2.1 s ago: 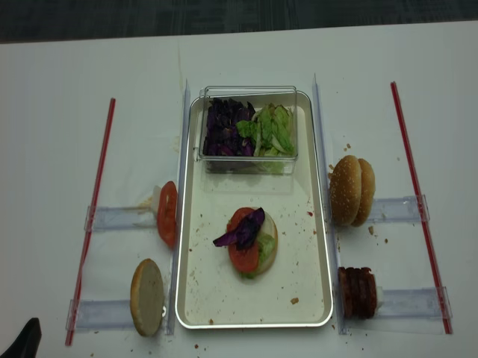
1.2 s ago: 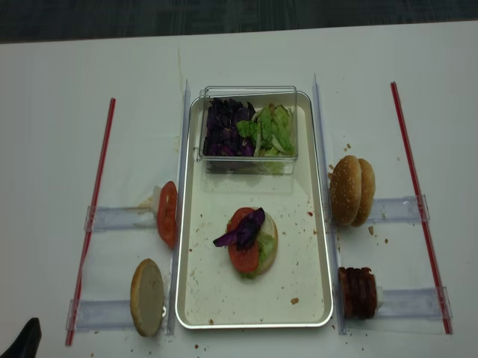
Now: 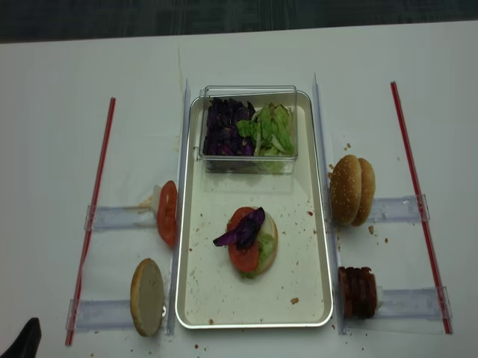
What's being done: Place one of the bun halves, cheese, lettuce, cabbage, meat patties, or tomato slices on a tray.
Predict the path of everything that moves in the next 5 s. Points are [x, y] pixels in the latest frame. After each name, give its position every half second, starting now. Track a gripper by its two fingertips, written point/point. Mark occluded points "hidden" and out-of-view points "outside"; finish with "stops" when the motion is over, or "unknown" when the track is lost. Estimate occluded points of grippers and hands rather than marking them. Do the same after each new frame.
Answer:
right gripper: outside [453, 322]/[477, 321] [442, 270]/[475, 268] [425, 187]/[471, 185] [397, 173]/[443, 169] [368, 167]/[412, 163] [328, 175]/[371, 170] [325, 181]/[369, 176] [322, 187]/[365, 183] [330, 190]/[356, 187] [337, 192]/[350, 189]

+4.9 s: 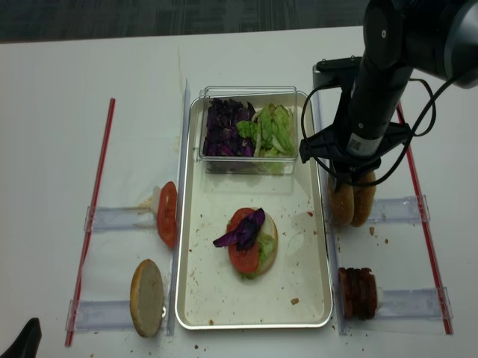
sesame bun top: [341, 192] [342, 188] [342, 170] [321, 173] [245, 154] [233, 157] [241, 205] [244, 220] [246, 225] [248, 228] [250, 233]
right gripper: [337, 192]/[350, 189] [337, 189]/[350, 187] [337, 172]/[350, 169] [316, 174]/[330, 172] [245, 150]/[257, 155] [233, 153]/[245, 159] [241, 200]/[252, 204] [244, 215]/[256, 219] [246, 220]/[258, 223] [249, 223]/[261, 226] [251, 230]/[267, 233]

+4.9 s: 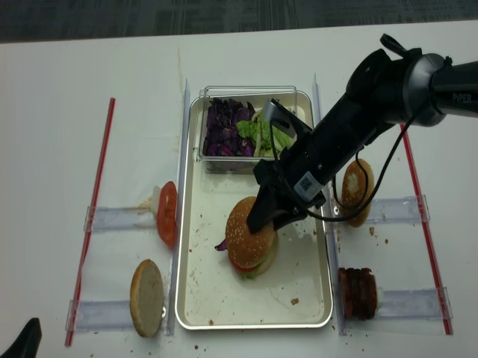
right gripper: [251, 229]/[264, 232] [252, 233]/[279, 238] [252, 231]/[283, 233] [253, 228]/[286, 227] [255, 206]/[291, 202] [258, 184]/[296, 178] [305, 176]/[348, 171] [354, 168]/[402, 164] [402, 160]/[456, 156] [423, 207]/[474, 203] [449, 292]/[477, 289]

